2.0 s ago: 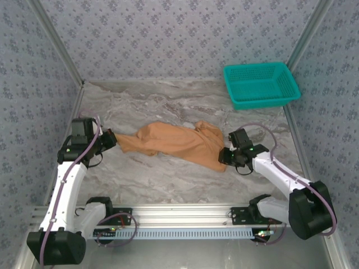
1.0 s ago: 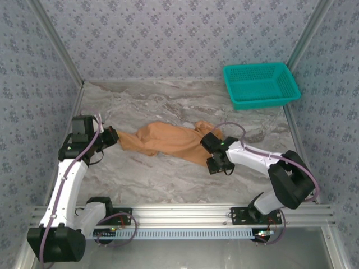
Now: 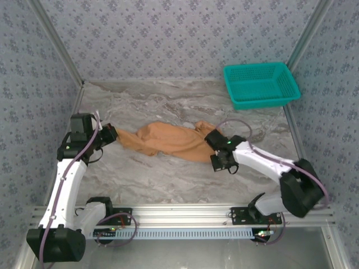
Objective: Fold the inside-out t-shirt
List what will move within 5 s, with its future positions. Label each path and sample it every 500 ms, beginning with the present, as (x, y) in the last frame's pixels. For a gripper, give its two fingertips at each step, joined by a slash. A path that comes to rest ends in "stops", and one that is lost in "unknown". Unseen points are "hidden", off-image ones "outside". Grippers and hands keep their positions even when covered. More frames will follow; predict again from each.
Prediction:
orange t-shirt: (177, 141) (167, 118) (160, 115) (162, 108) (152, 79) (170, 100) (175, 143) (175, 143) (165, 129) (153, 135) (159, 142)
robot's left gripper: (115, 131)/(115, 131) (83, 87)/(83, 87) (22, 67)/(22, 67) (54, 38)/(54, 38) (45, 24)/(45, 24) (102, 117)/(102, 117) (126, 162)/(126, 162) (126, 163)/(126, 163) (97, 124)/(97, 124) (23, 112)/(23, 112) (67, 48)/(67, 48)
robot's right gripper: (222, 165)/(222, 165) (246, 91)/(246, 91) (288, 73)/(289, 72) (260, 59)/(260, 59) (252, 26)/(252, 26) (235, 116)/(236, 116) (230, 160)/(230, 160) (230, 163)/(230, 163) (239, 118)/(239, 118) (285, 99)/(285, 99) (252, 70)/(252, 70)

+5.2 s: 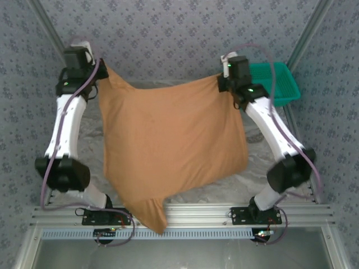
orange t-shirt: (166, 141) (160, 149) (160, 149) (165, 144) (169, 140) (170, 139) (170, 139) (166, 130) stops
robot's left gripper: (99, 64)/(99, 64) (106, 73)/(118, 66) (119, 104)/(131, 98) (121, 106)/(131, 100) (133, 93)/(143, 87) (127, 94)/(139, 88) (131, 131)/(142, 124) (127, 120)/(137, 113) (128, 130)/(140, 124) (130, 152)/(143, 146) (131, 150)/(144, 144)
robot's right gripper: (227, 75)/(227, 75) (202, 92)/(212, 89) (196, 126)/(205, 125) (207, 131)/(214, 132) (213, 127)/(220, 128) (214, 131)/(225, 132) (216, 141)/(225, 143) (217, 131)/(225, 133) (222, 144)/(232, 145) (229, 154)/(238, 157) (232, 158)/(237, 159)

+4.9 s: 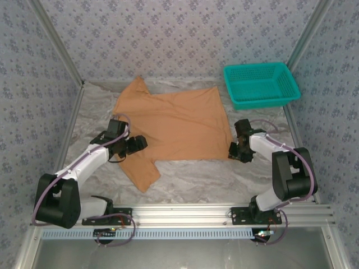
orange t-shirt: (166, 130) (168, 132) (168, 132) (168, 132) (168, 132) (167, 133) (168, 134) (170, 126) (170, 120) stops
robot's left gripper: (131, 150)/(144, 144) (134, 156)/(147, 151) (140, 187)/(150, 187) (143, 192)/(152, 192) (143, 192)/(150, 192) (145, 192)/(146, 192) (143, 193)/(143, 193) (140, 148)/(140, 148) (137, 121)/(137, 121) (139, 112)/(139, 112) (137, 106)/(137, 106)
robot's right gripper: (231, 158)/(237, 159) (233, 157)/(234, 157) (230, 156)/(231, 157) (230, 156)/(230, 156) (230, 156)/(230, 156) (230, 155)/(231, 156) (235, 164)/(235, 164) (234, 141)/(234, 141) (229, 123)/(229, 123) (229, 121)/(229, 121) (226, 119)/(227, 119)

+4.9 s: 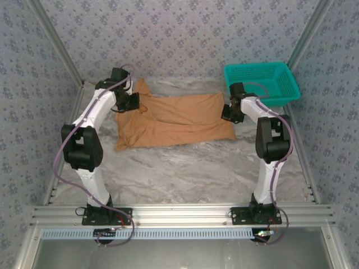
orange t-shirt: (170, 118) (169, 117) (169, 117) (169, 117) (179, 122) (191, 135) stops
robot's left gripper: (137, 108)/(137, 108) (141, 105)/(141, 105) (135, 99)/(143, 98) (132, 123)/(140, 120) (130, 147)/(139, 144) (140, 161)/(149, 159) (140, 152)/(150, 150) (137, 157)/(147, 156) (142, 134)/(153, 133) (148, 121)/(157, 120) (156, 118)/(162, 118)
robot's right gripper: (227, 119)/(228, 119) (222, 117)/(227, 118) (214, 115)/(221, 115) (221, 126)/(227, 127) (234, 142)/(240, 143) (239, 147)/(246, 149) (234, 141)/(237, 142) (237, 134)/(239, 135) (211, 135)/(216, 136) (172, 127)/(179, 126) (166, 129)/(172, 127)

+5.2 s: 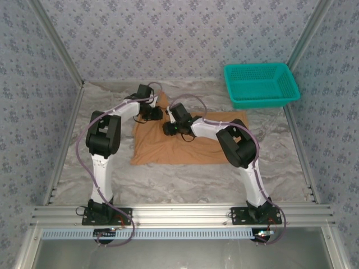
orange t-shirt: (191, 136) (191, 135) (191, 134) (191, 133) (191, 133) (192, 135) (194, 142) (194, 143) (194, 143) (191, 140) (191, 140)
robot's left gripper: (159, 118)/(161, 117) (159, 117)/(159, 117) (159, 113)/(159, 113) (157, 107)/(161, 107) (146, 124)/(153, 122) (144, 150)/(151, 147) (141, 164)/(149, 162) (141, 136)/(150, 133) (138, 135)/(146, 132) (135, 129)/(144, 127) (155, 143)/(164, 141)
robot's right gripper: (166, 129)/(171, 127) (173, 126)/(175, 126) (179, 123)/(181, 123) (182, 121)/(186, 122) (195, 133)/(202, 133) (226, 153)/(233, 155) (231, 155)/(239, 158) (229, 144)/(239, 147) (231, 144)/(241, 148) (234, 142)/(243, 146) (232, 139)/(241, 143)

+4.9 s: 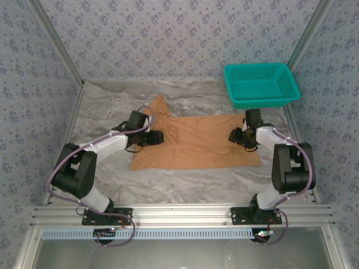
orange t-shirt: (191, 140) (192, 140) (192, 140) (192, 142) (189, 151) stops
robot's left gripper: (153, 140)/(162, 138) (154, 146)/(163, 144) (153, 146)/(162, 144) (147, 157)/(156, 155) (140, 174)/(149, 171) (133, 131)/(144, 127) (136, 127)/(147, 124) (137, 128)/(148, 124) (138, 120)/(149, 117) (145, 112)/(155, 110) (151, 108)/(158, 107)
robot's right gripper: (232, 139)/(241, 143) (237, 138)/(245, 142) (236, 134)/(244, 138) (233, 151)/(242, 156) (231, 163)/(239, 169) (239, 126)/(248, 131) (237, 120)/(245, 124) (237, 121)/(242, 123) (238, 122)/(239, 122) stops

